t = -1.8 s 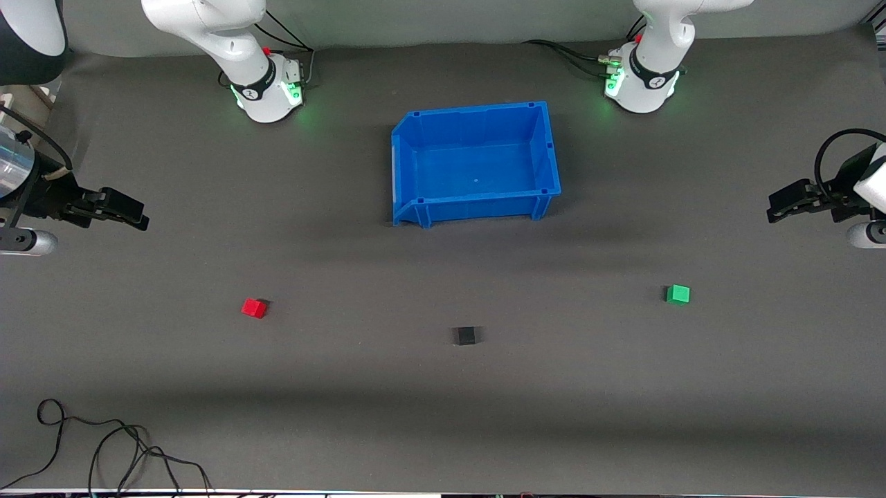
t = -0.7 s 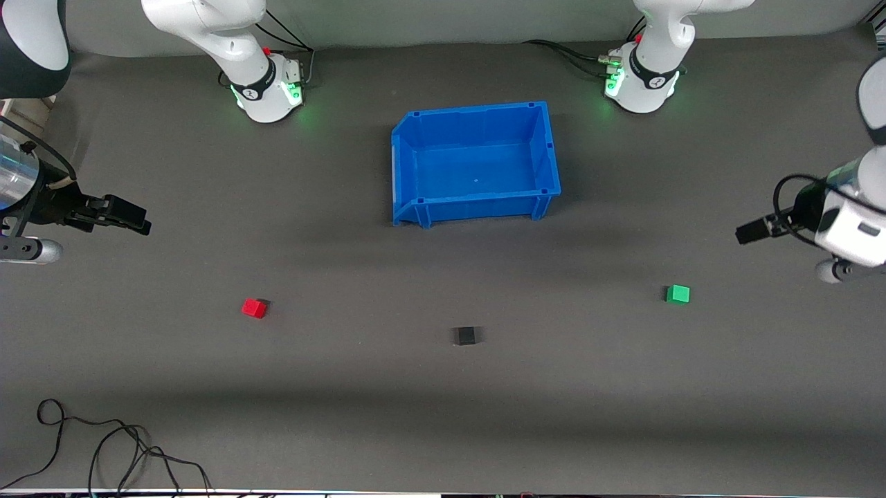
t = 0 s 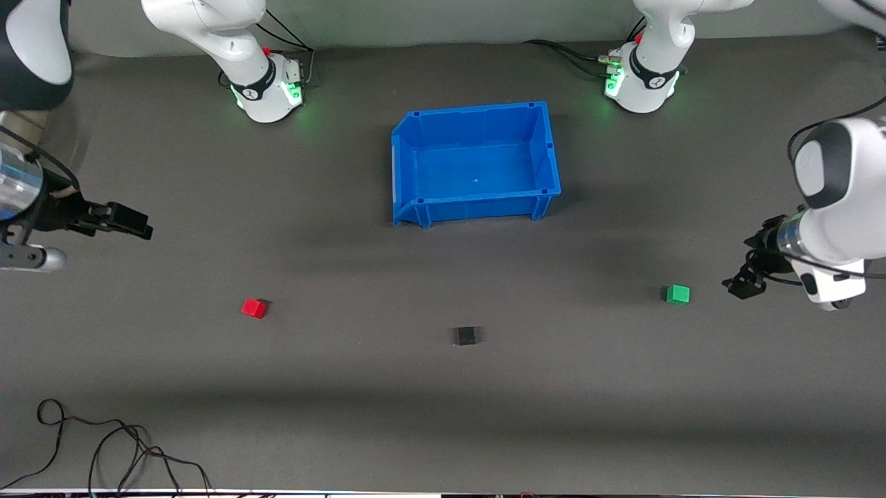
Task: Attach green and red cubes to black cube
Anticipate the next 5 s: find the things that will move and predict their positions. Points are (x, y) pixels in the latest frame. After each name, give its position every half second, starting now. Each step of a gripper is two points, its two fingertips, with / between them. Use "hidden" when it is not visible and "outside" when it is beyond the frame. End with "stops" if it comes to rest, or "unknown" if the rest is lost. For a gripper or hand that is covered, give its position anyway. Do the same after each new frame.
red cube: (255, 308) (255, 308) (255, 308) (255, 308) (255, 308) (255, 308) (256, 308) (264, 311) (305, 319) (358, 328) (393, 334)
green cube: (678, 295) (678, 295) (678, 295) (678, 295) (677, 297) (688, 309) (687, 318) (672, 323) (627, 328) (570, 334) (518, 332)
robot's left gripper: (728, 283)/(749, 246) (707, 305)/(713, 266) (695, 312)/(697, 274) (685, 315)/(687, 280) (681, 306)/(682, 290) (692, 318)/(692, 302) (697, 329)/(695, 312) (678, 332)/(677, 315) (636, 336)/(635, 319) (575, 345)/(574, 329) (514, 338)/(513, 323)
robot's right gripper: (98, 231)/(149, 234) (145, 282)/(190, 285) (189, 305)/(228, 310) (218, 310)/(253, 318) (233, 311)/(265, 320) (238, 307)/(269, 319) (247, 310)/(265, 317) (255, 311)/(266, 319) (310, 315)/(315, 330) (360, 322)/(359, 338) (399, 326)/(396, 342)

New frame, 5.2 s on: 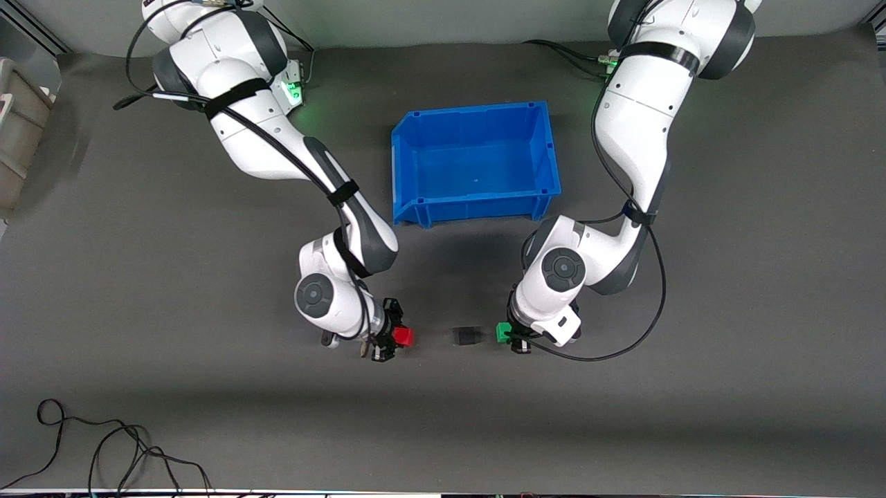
red cube: (401, 336) (423, 332) (442, 329) stops
green cube: (504, 332) (495, 343) (486, 339) (481, 335) stops
robot's left gripper: (511, 342)/(510, 326) (501, 351)/(499, 336) (493, 347)/(491, 332) (487, 343)/(485, 329) (484, 341)/(482, 326) (483, 341)/(482, 326) (483, 341)/(482, 326) (484, 344)/(483, 323) (487, 355)/(485, 319) (536, 355)/(545, 316) (626, 330)/(655, 300)
robot's right gripper: (403, 330)/(399, 345) (424, 325)/(421, 340) (441, 322)/(437, 337) (445, 322)/(440, 336) (444, 322)/(440, 336) (443, 327)/(439, 342) (443, 327)/(439, 342) (443, 328)/(439, 343) (443, 327)/(439, 343) (442, 318)/(437, 355) (375, 277)/(391, 319)

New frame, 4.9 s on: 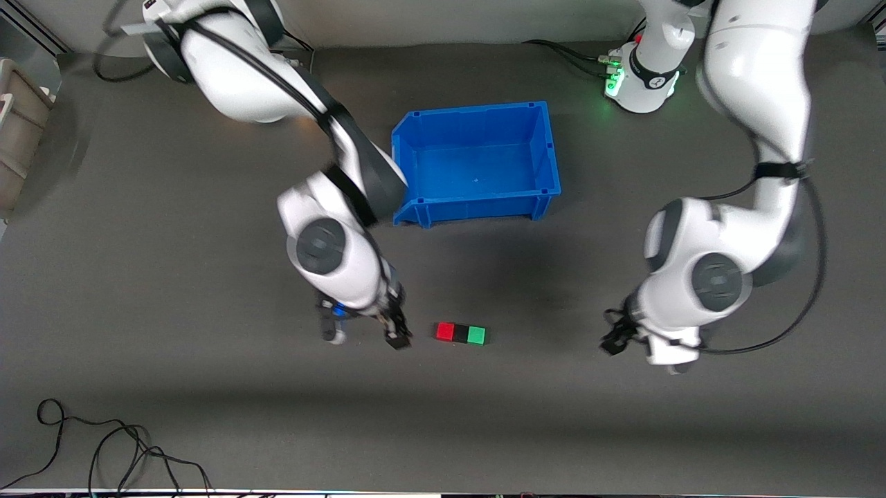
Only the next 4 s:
robot's left gripper: (606, 341)/(630, 307) (724, 274)/(768, 261) (775, 230)/(827, 221) (783, 195)/(839, 188) (764, 214)/(822, 210) (771, 215)/(832, 213) (771, 214)/(830, 212) (783, 210)/(841, 205) (776, 207)/(833, 204)
robot's right gripper: (400, 294)/(408, 336) (240, 214)/(281, 244) (114, 213)/(166, 220) (129, 235)/(180, 239) (130, 235)/(181, 236) (131, 232)/(182, 234) (124, 233)/(174, 235) (103, 233)/(152, 238) (96, 224)/(145, 229)

